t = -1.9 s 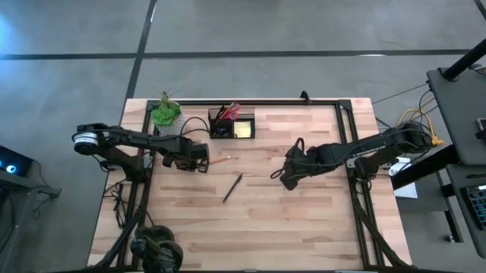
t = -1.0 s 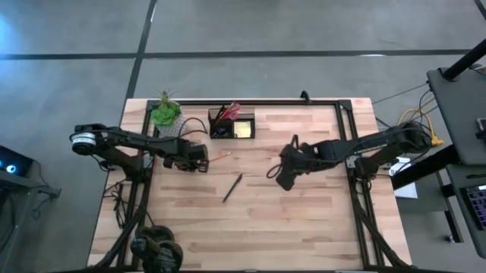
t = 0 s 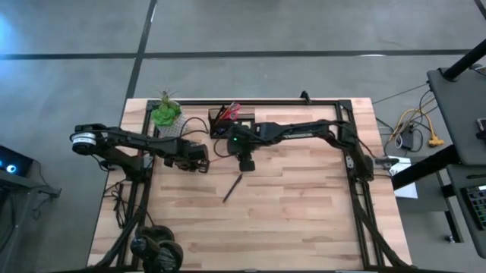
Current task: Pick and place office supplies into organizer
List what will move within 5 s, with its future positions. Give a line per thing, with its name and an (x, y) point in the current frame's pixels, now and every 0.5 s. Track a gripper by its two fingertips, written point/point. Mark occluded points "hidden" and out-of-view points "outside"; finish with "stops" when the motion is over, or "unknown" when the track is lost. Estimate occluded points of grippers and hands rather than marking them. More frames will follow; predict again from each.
orange pencil: (214, 160) (215, 160) (215, 160) (215, 160) (215, 160) (216, 154) (231, 121) (230, 119) (228, 117) stops
robot's left gripper: (194, 168)/(194, 168) (195, 167)/(196, 167) (197, 166)/(197, 166) (197, 166)/(197, 166) (198, 166)/(198, 166) (203, 163)/(203, 163) (202, 151)/(203, 151) (200, 157)/(200, 157) (201, 162)/(201, 162) (202, 166)/(202, 166) (202, 168)/(202, 168)
robot's right gripper: (235, 157)/(234, 151) (235, 157)/(233, 152) (234, 158)/(233, 153) (234, 158)/(233, 154) (234, 156)/(234, 155) (236, 148)/(236, 147) (252, 117)/(252, 117) (260, 101)/(260, 100) (255, 98)/(255, 97) (248, 102)/(247, 101) (236, 104)/(235, 103)

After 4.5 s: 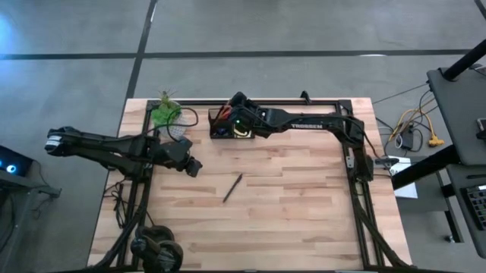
robot's right gripper: (248, 102)/(247, 101) (236, 104)/(235, 103) (246, 106)/(245, 105) (246, 93)/(245, 90) (250, 100)/(252, 100) (244, 103)/(248, 102) (242, 108)/(247, 107) (240, 109)/(244, 108) (238, 107)/(241, 106) stops

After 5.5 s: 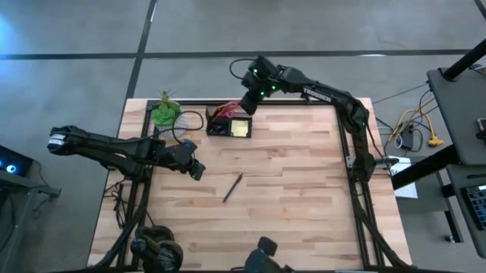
robot's left gripper: (205, 168)/(205, 168) (205, 168)/(206, 168) (205, 168)/(206, 168) (205, 167)/(206, 168) (205, 167)/(205, 167) (205, 167)/(205, 168) (205, 167)/(205, 168) (205, 169)/(206, 169) (209, 184)/(209, 184) (221, 200)/(221, 201) (233, 208)/(234, 208)
robot's right gripper: (242, 101)/(242, 100) (244, 99)/(244, 99) (240, 100)/(240, 99) (240, 103)/(239, 102) (235, 114)/(235, 114) (226, 112)/(225, 109) (239, 120)/(239, 112) (235, 163)/(233, 157) (242, 186)/(240, 180) (253, 214)/(251, 208) (275, 221)/(273, 215)

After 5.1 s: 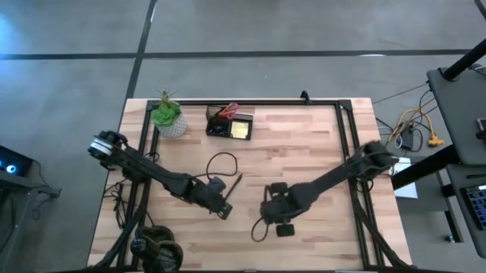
robot's left gripper: (227, 206)/(228, 206) (222, 196)/(226, 199) (220, 197)/(226, 202) (223, 199)/(229, 204) (224, 199)/(226, 200) (224, 197)/(225, 197) (220, 197)/(220, 197) (219, 195)/(219, 195) (222, 193)/(222, 193) (218, 192)/(219, 192) (220, 187)/(220, 187)
robot's right gripper: (275, 217)/(274, 211) (268, 192)/(269, 185) (263, 179)/(265, 173) (263, 179)/(265, 173) (263, 179)/(265, 173) (263, 178)/(264, 172) (261, 171)/(263, 165) (258, 178)/(258, 172) (254, 173)/(256, 167) stops

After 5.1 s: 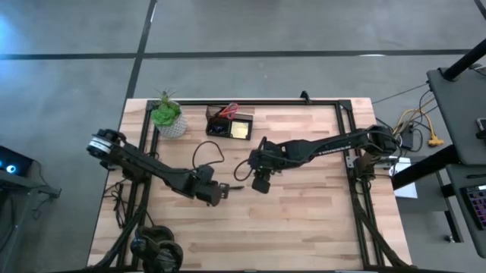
black pen: (226, 188) (226, 189) (217, 190) (214, 191) (215, 190) (215, 192) (214, 197) stops
robot's left gripper: (218, 188)/(218, 188) (214, 191)/(214, 191) (213, 191)/(213, 191) (208, 181)/(208, 181) (210, 175)/(210, 175) (208, 179)/(208, 179) (207, 192)/(207, 192) (201, 191)/(201, 191) (198, 199)/(198, 199) stops

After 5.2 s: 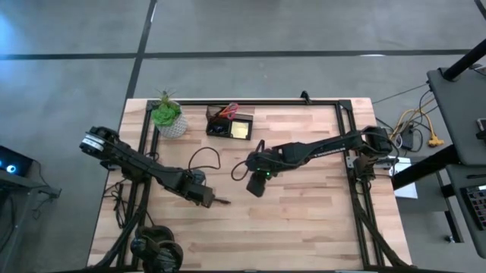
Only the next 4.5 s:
black pen: (213, 199) (213, 199) (213, 199) (213, 199) (213, 199) (215, 199) (217, 197) (220, 196) (233, 164) (243, 132)
robot's left gripper: (200, 197)/(200, 197) (200, 196)/(200, 196) (201, 197)/(201, 197) (201, 197)/(201, 197) (201, 197)/(201, 197) (206, 198)/(206, 198) (206, 199)/(206, 199) (211, 192)/(211, 192) (198, 177)/(198, 177) (203, 178)/(203, 178)
robot's right gripper: (250, 181)/(253, 175) (243, 202)/(244, 196) (235, 205)/(236, 199) (228, 204)/(229, 194) (227, 205)/(227, 196) (229, 204)/(229, 197) (230, 201)/(230, 199) (233, 197)/(233, 196) (243, 171)/(243, 170) (250, 130)/(249, 129)

